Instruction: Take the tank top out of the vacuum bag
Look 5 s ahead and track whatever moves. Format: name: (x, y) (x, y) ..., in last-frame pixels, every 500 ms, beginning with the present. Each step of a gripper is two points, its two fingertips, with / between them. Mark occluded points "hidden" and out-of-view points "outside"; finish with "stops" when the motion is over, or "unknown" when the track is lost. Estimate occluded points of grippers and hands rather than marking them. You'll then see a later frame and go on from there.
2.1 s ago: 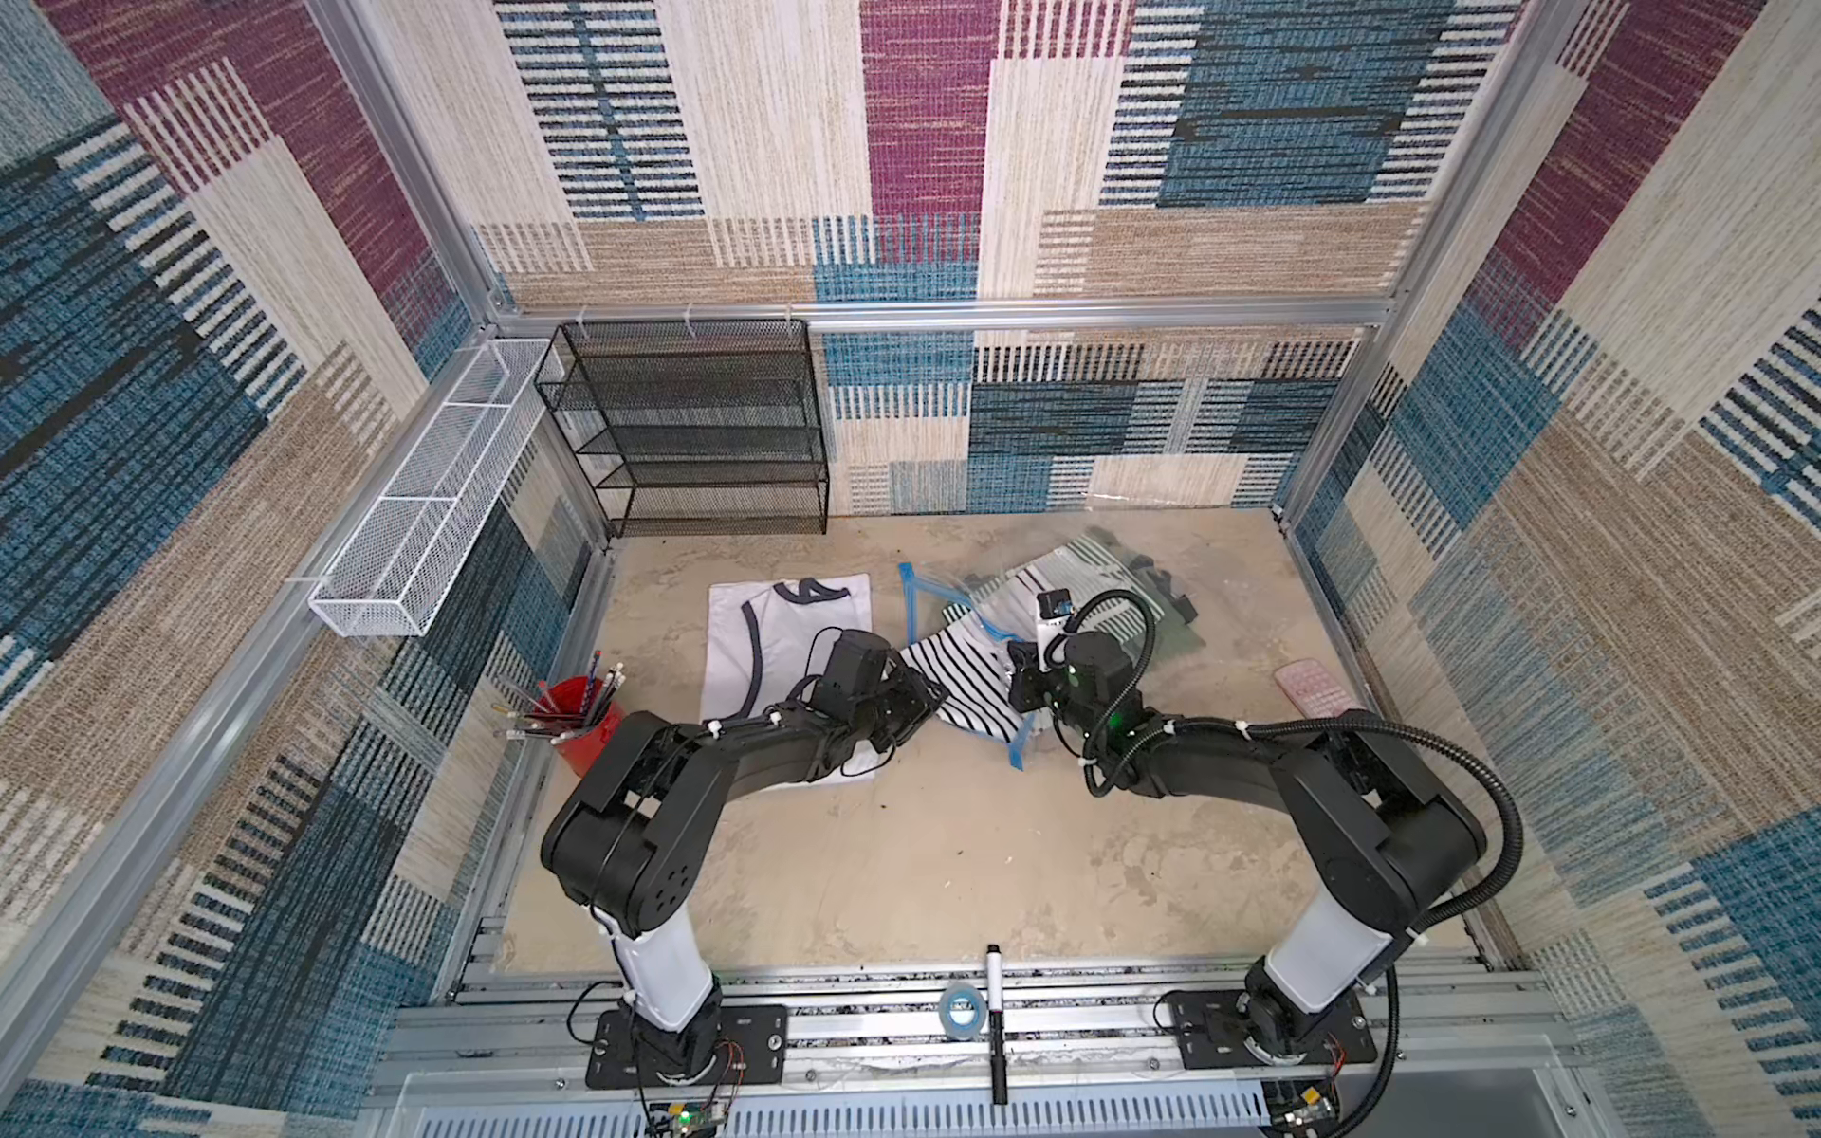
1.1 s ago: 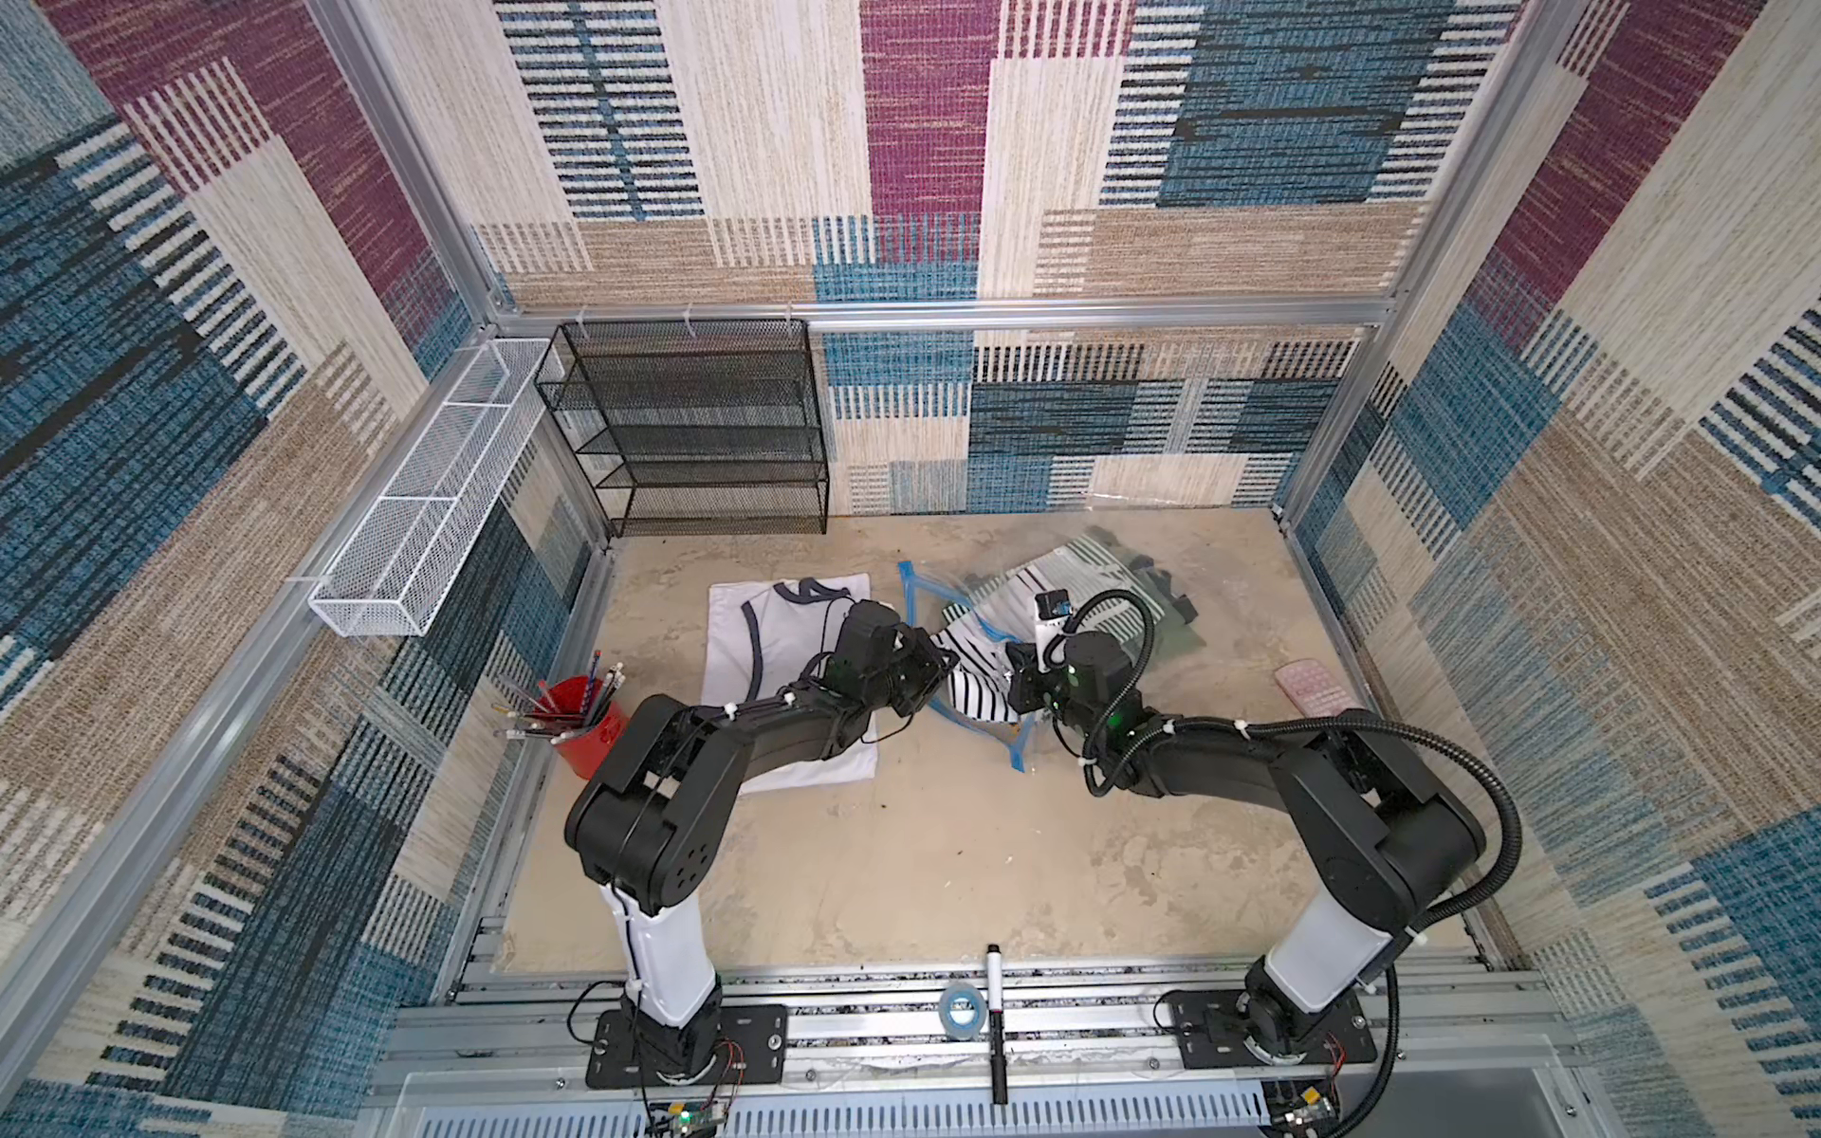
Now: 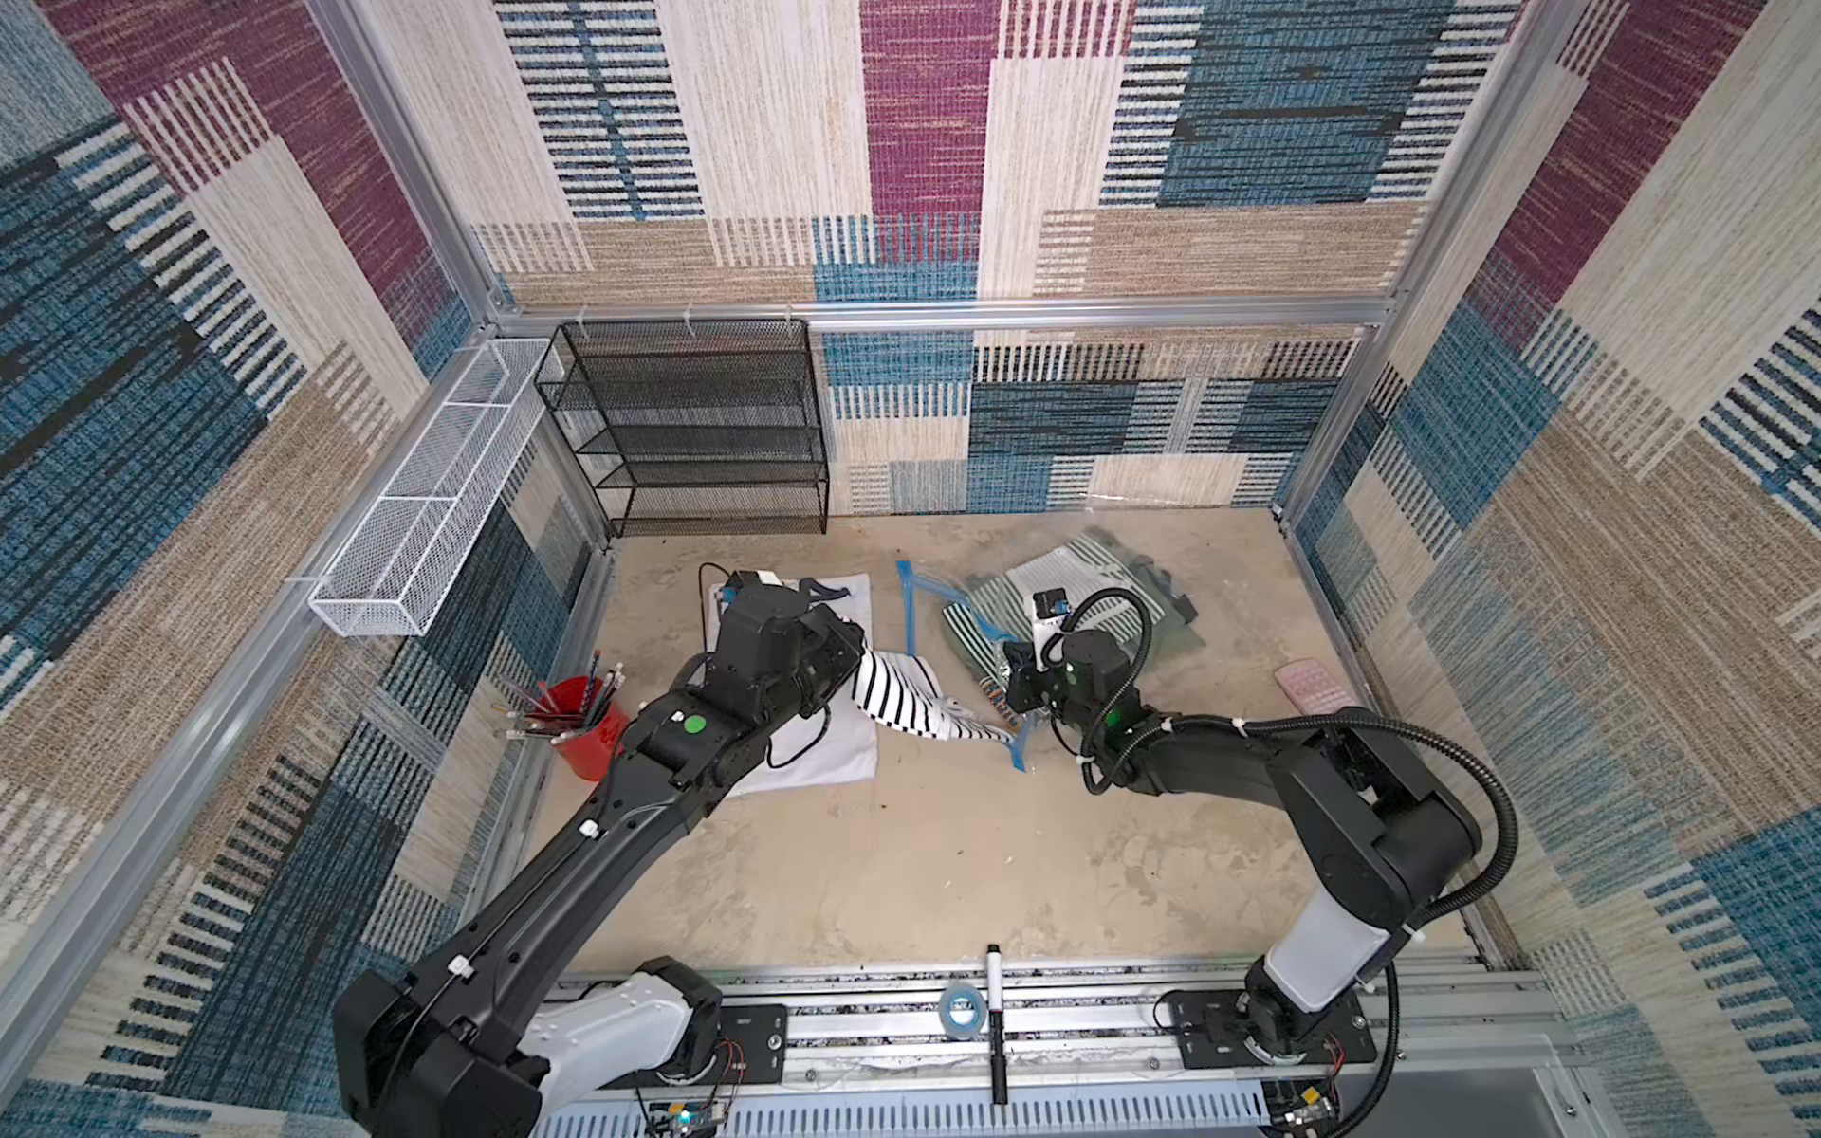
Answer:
black-and-white striped tank top: (910, 694) (828, 708) (832, 657) (813, 615) (795, 572) (780, 541) (780, 533) (775, 534) (774, 562) (781, 601) (785, 629)
robot's left gripper: (857, 630)/(859, 629) (814, 600)/(815, 598) (805, 580)/(807, 578) (783, 527)/(785, 526) (777, 490)/(778, 488) (763, 465)/(765, 464) (766, 440)/(768, 439) (760, 488)/(761, 487) (746, 518)/(747, 516) (734, 598)/(735, 597) (764, 672)/(764, 670)

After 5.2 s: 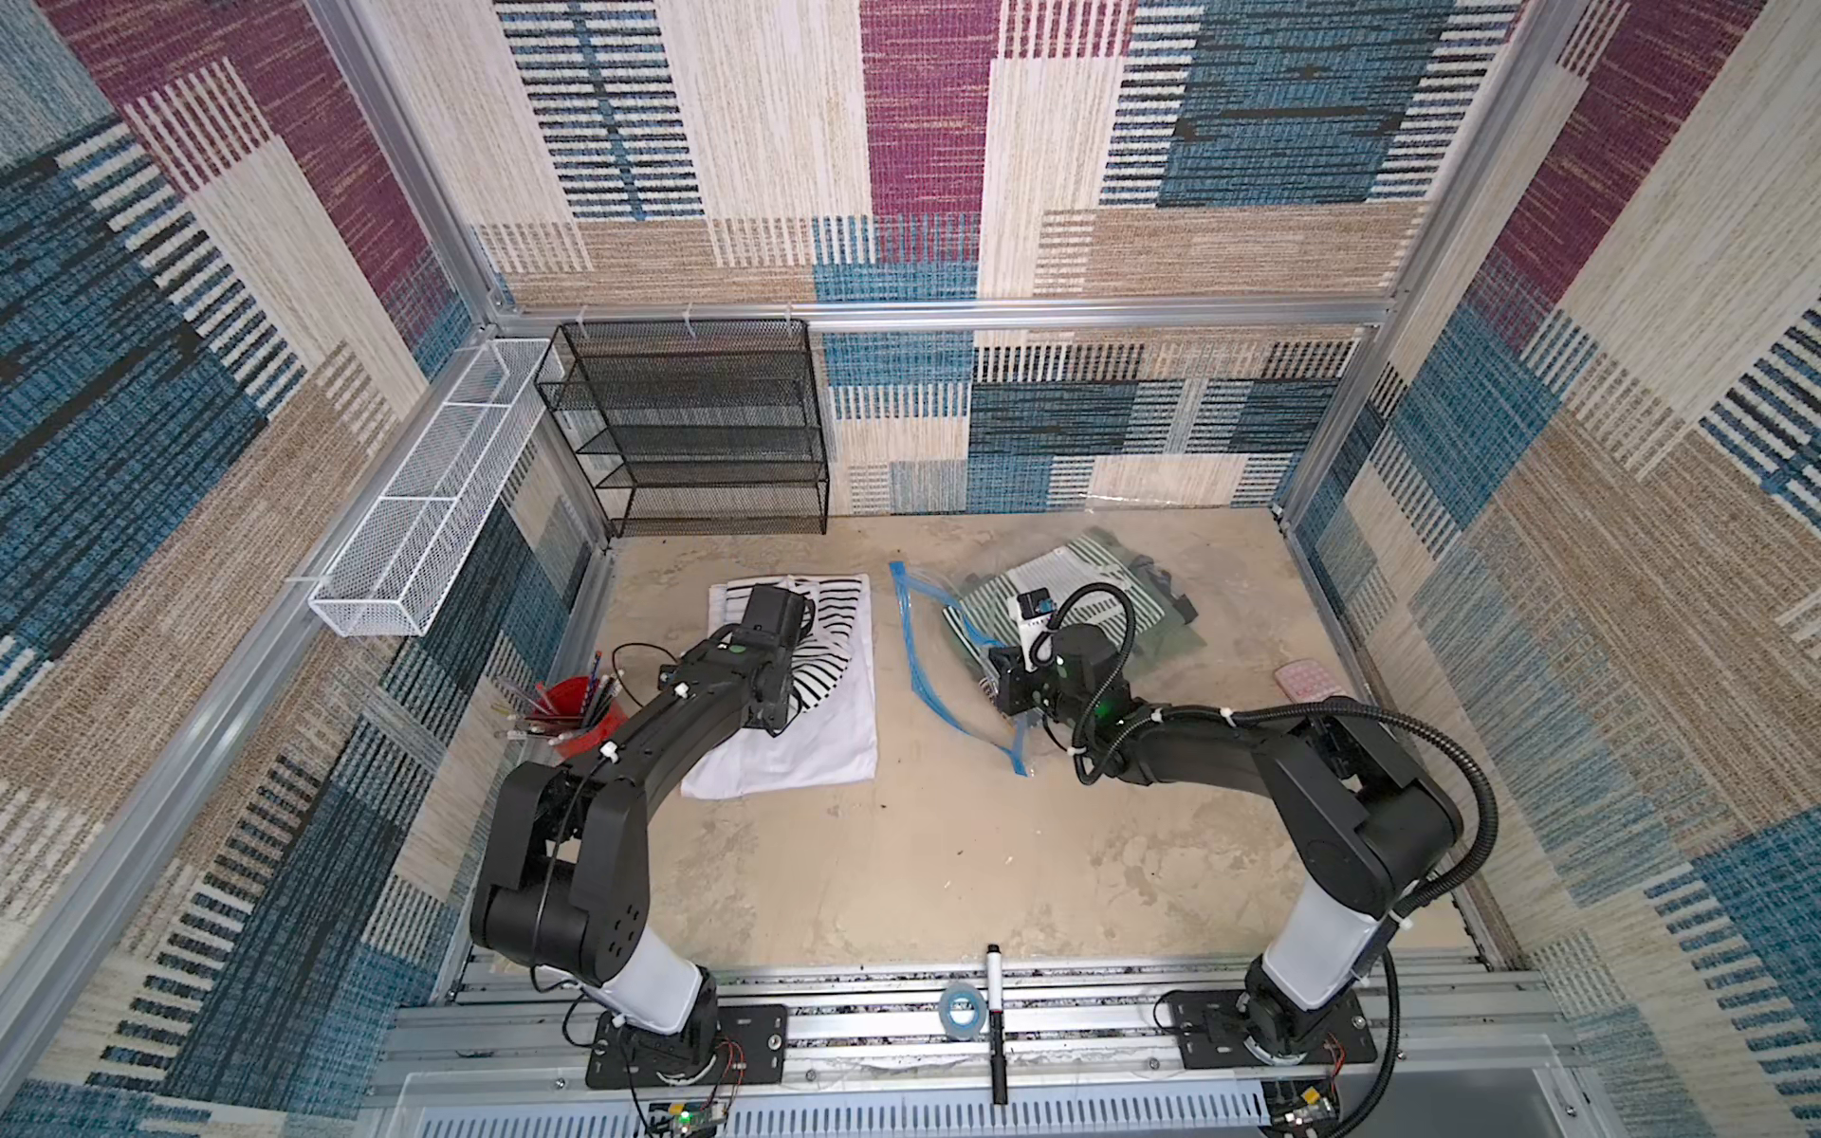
black-and-white striped tank top: (785, 637) (785, 654) (786, 667) stops
robot's left gripper: (764, 688)/(764, 686) (767, 717)/(768, 715) (760, 749)/(773, 727) (797, 751)/(829, 741) (797, 745)/(828, 735) (798, 736)/(816, 729) (805, 721)/(807, 721) (814, 728)/(815, 726) (822, 688)/(832, 675) (700, 748)/(723, 737) (692, 756)/(714, 746)

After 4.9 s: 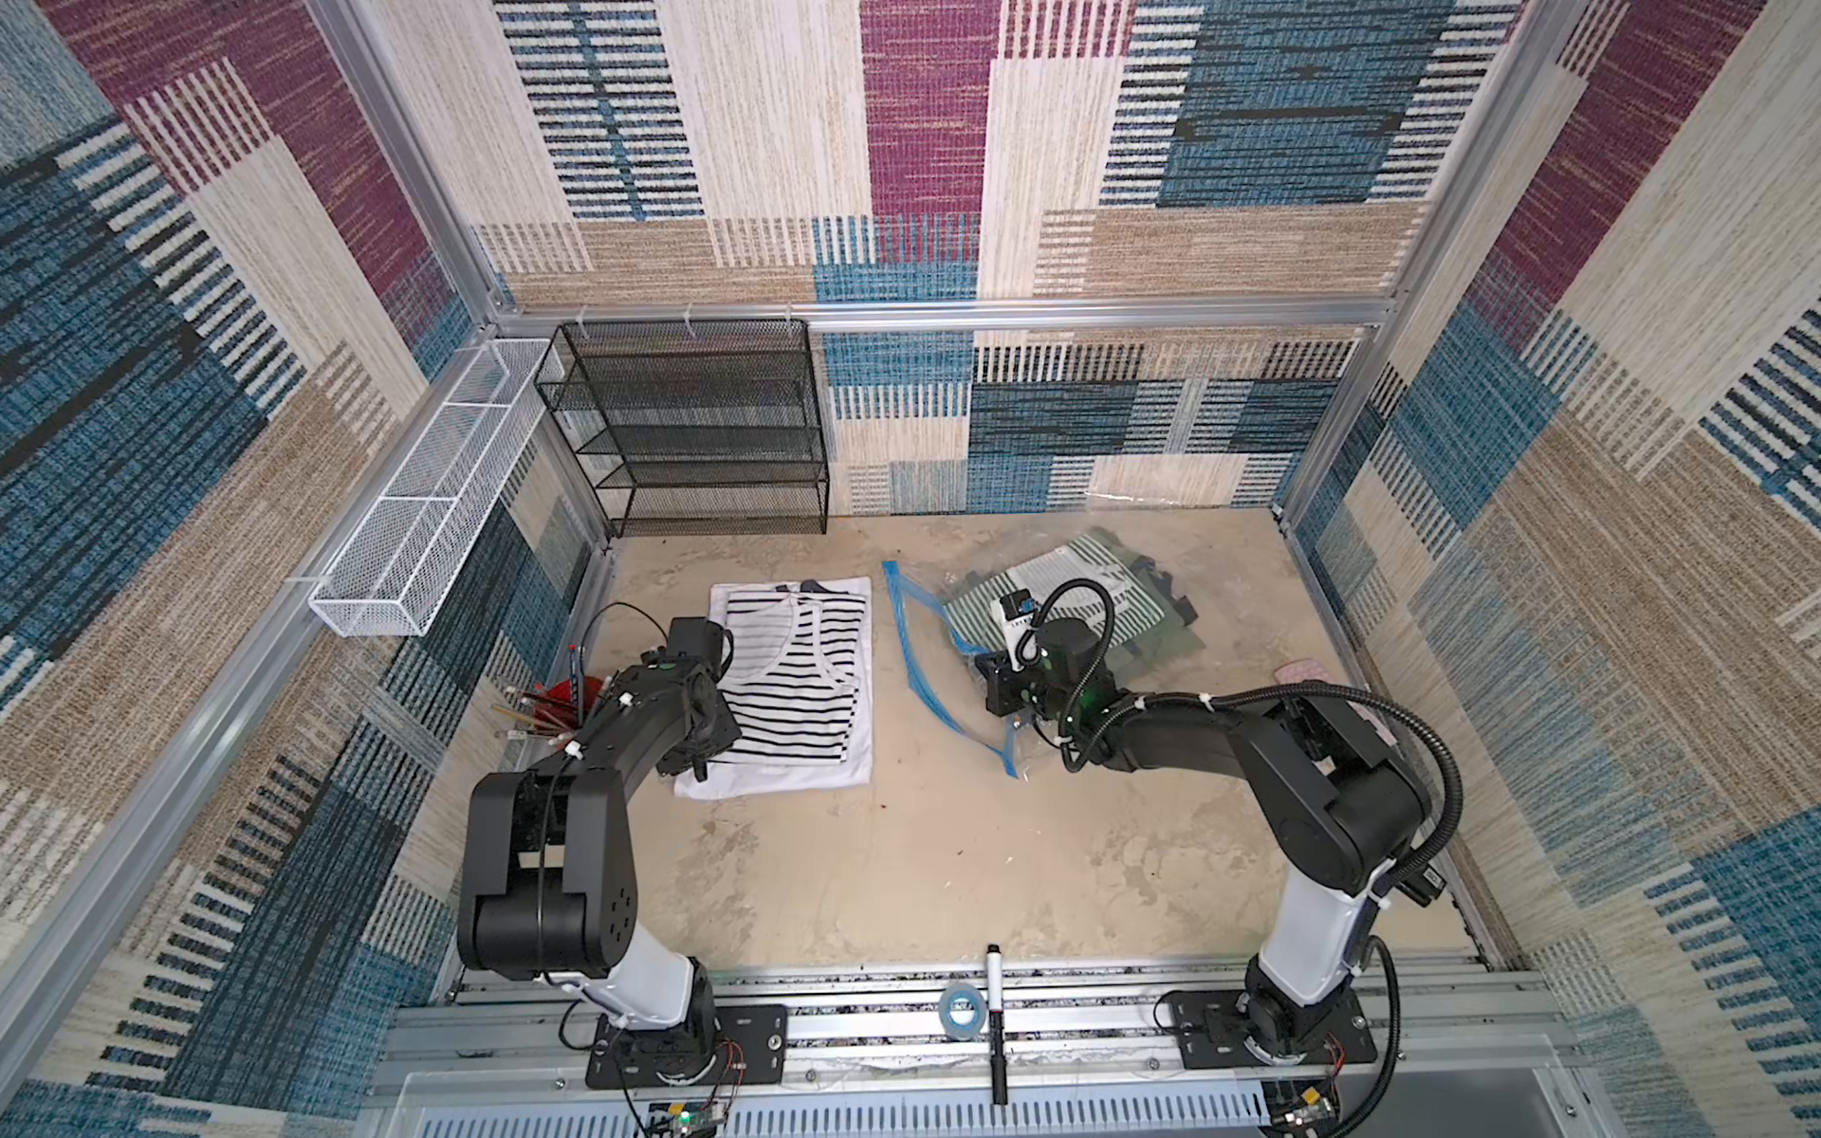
robot's left gripper: (685, 757)/(709, 745) (710, 752)/(712, 751) (700, 741)/(701, 740) (700, 746)/(701, 746) (697, 764)/(698, 763) (713, 763)/(727, 755) (724, 786)/(740, 778) (749, 750)/(774, 741) (835, 709)/(856, 702) (886, 692)/(903, 684) (931, 682)/(944, 674)

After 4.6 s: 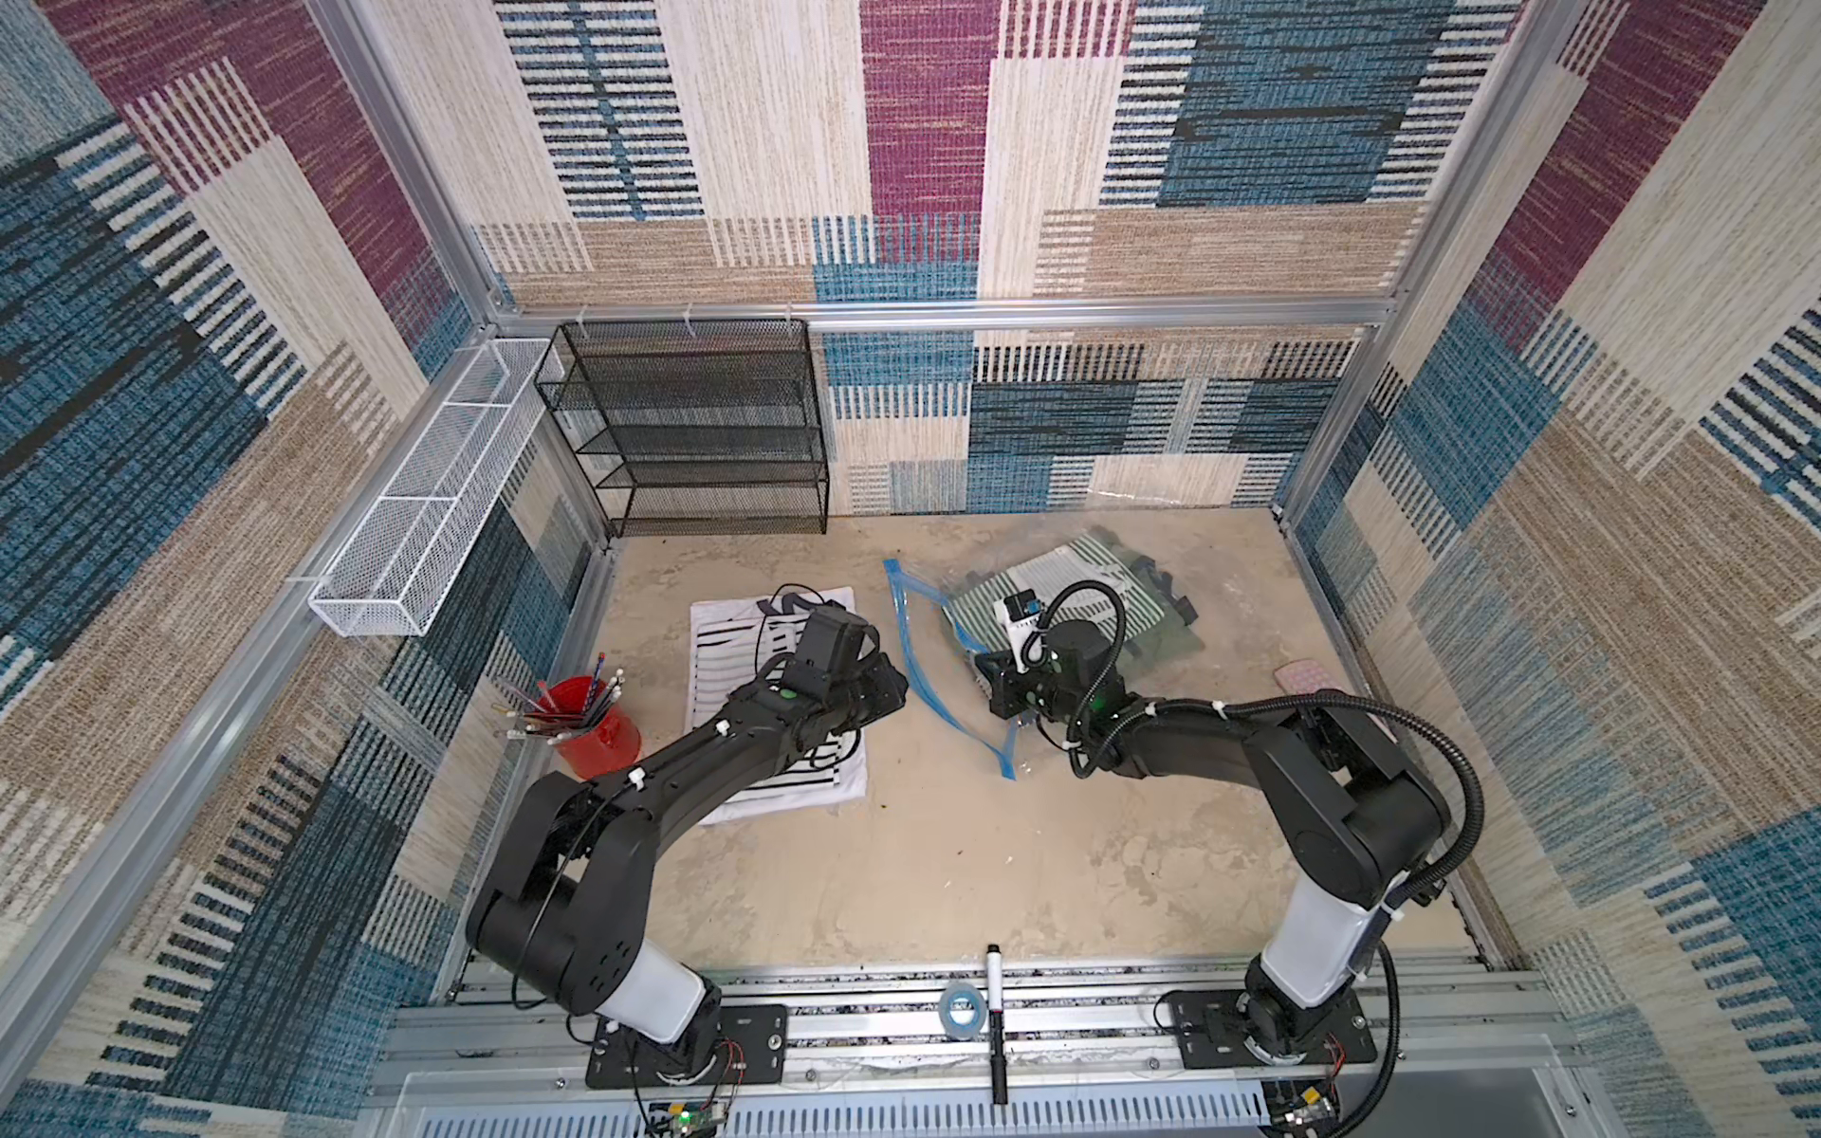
green-and-white striped tank top: (1056, 617) (1056, 617) (1056, 617) (1056, 617) (1056, 617) (1049, 621) (1033, 629) (1003, 647) (981, 661) stops
robot's left gripper: (891, 690)/(907, 682) (939, 677)/(950, 669) (967, 674)/(974, 667) (980, 661)/(986, 654) (980, 665)/(987, 657) (983, 651)/(984, 650) (973, 655)/(974, 655) (942, 690)/(943, 689) (916, 719)/(927, 707) (926, 723)/(936, 707) (923, 707)/(931, 694)

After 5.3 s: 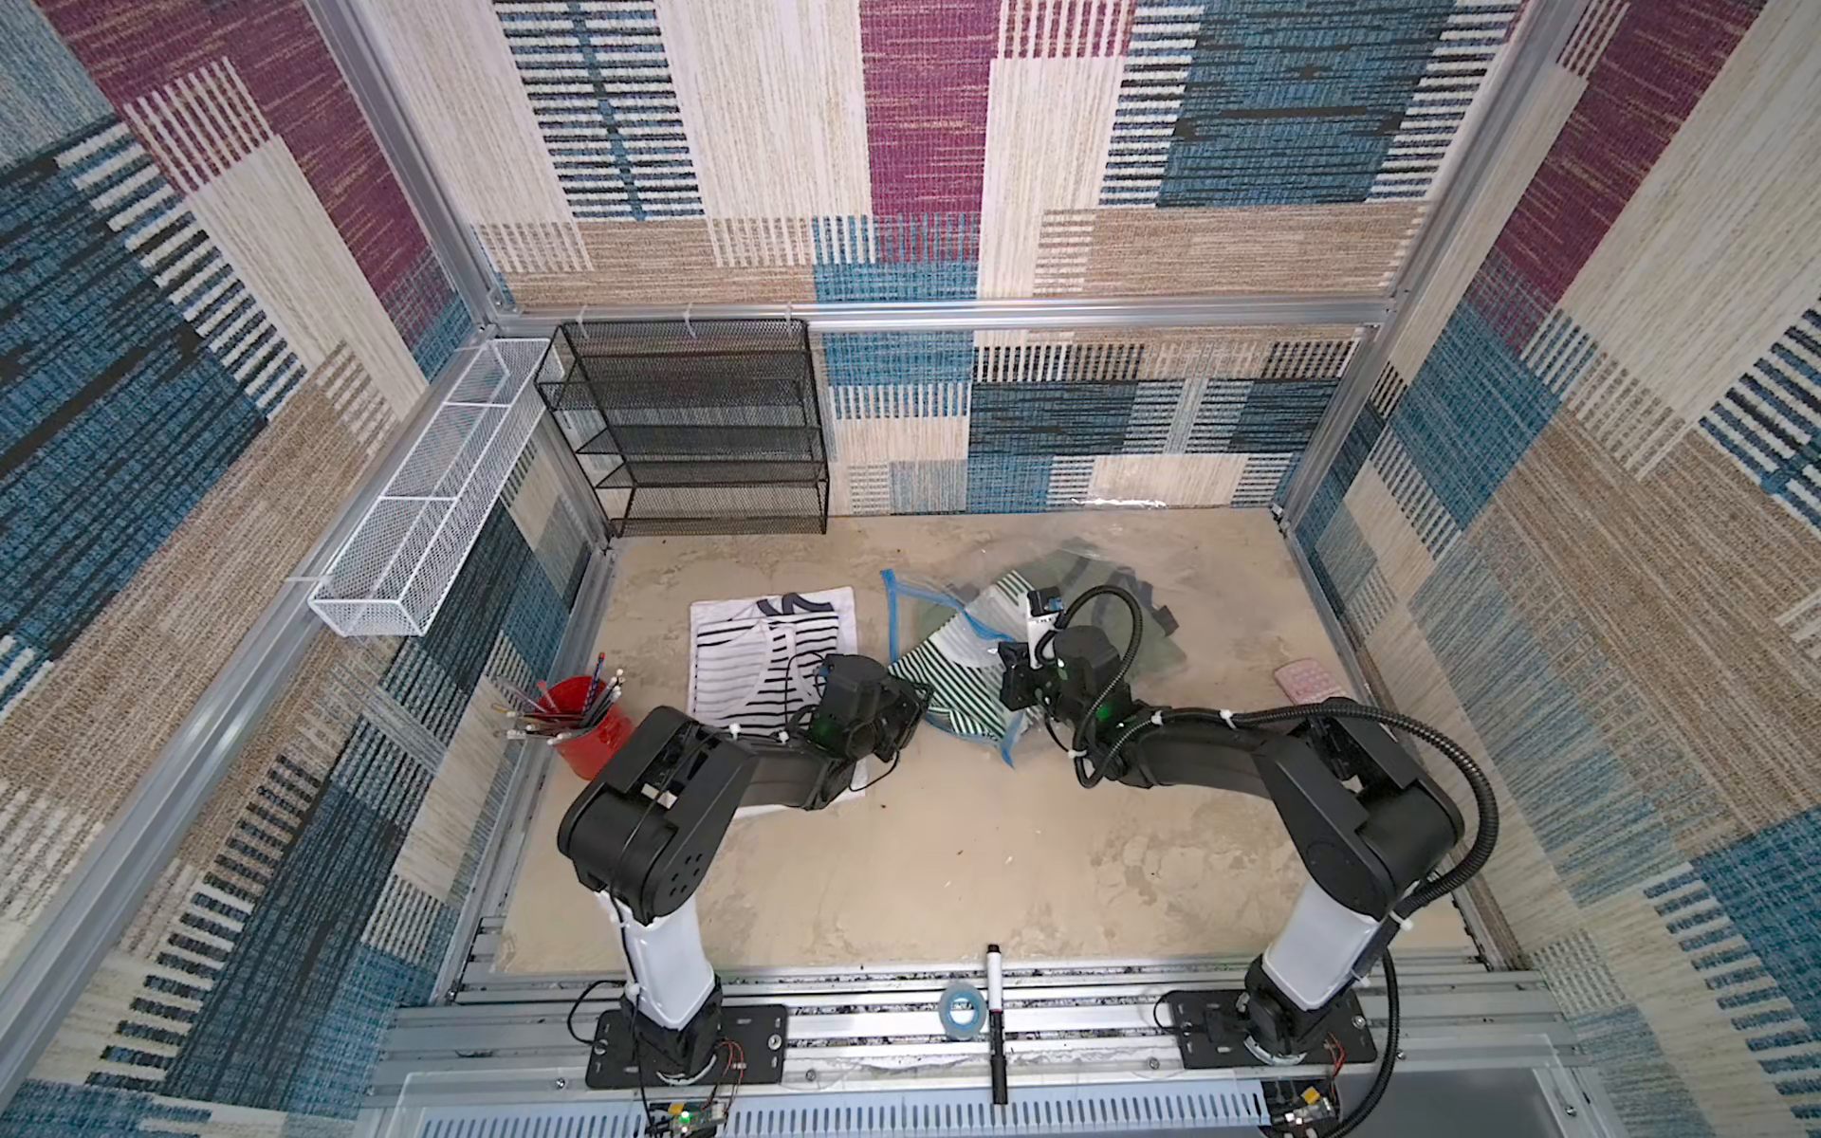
green-and-white striped tank top: (979, 663) (982, 660) (971, 660) (953, 665) (905, 663) (835, 657) (797, 629) (771, 577) (758, 556) (762, 558) (768, 578)
robot's left gripper: (924, 704)/(932, 689) (937, 687)/(939, 685) (936, 663)/(937, 662) (903, 638)/(904, 636) (870, 628)/(872, 627) (822, 593)/(823, 592) (784, 544)/(786, 542) (767, 489)/(769, 488) (748, 481)/(750, 479) (755, 466)/(756, 465) (748, 533)/(749, 532)

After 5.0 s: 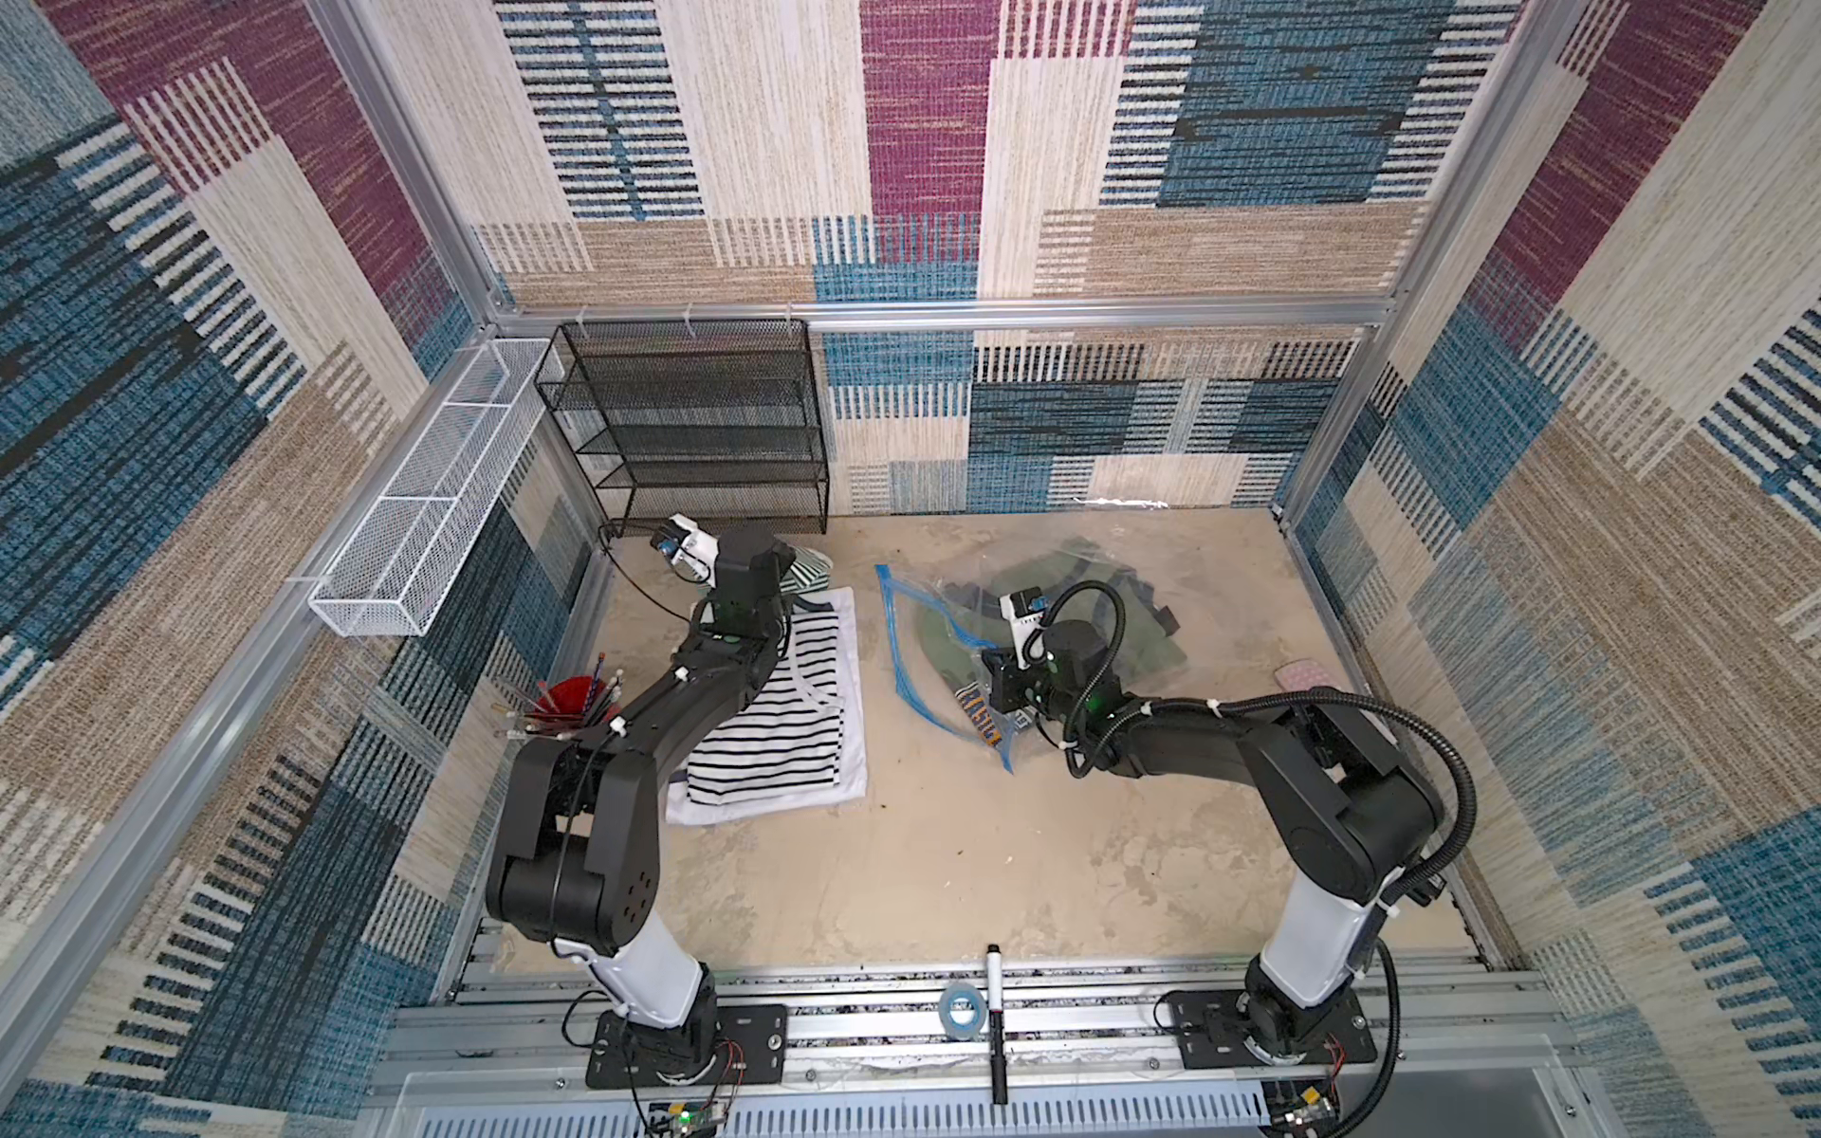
green-and-white striped tank top: (768, 580) (768, 595) (768, 611) (765, 645) (765, 670) (765, 686) stops
robot's left gripper: (746, 536)/(747, 534) (737, 556)/(738, 554) (749, 582)/(750, 580) (745, 662)/(746, 660) (747, 706)/(747, 704) (746, 740)/(747, 738) (750, 763)/(750, 761) (747, 779)/(756, 761) (787, 769)/(803, 761) (821, 763)/(840, 765) (815, 765)/(835, 770)

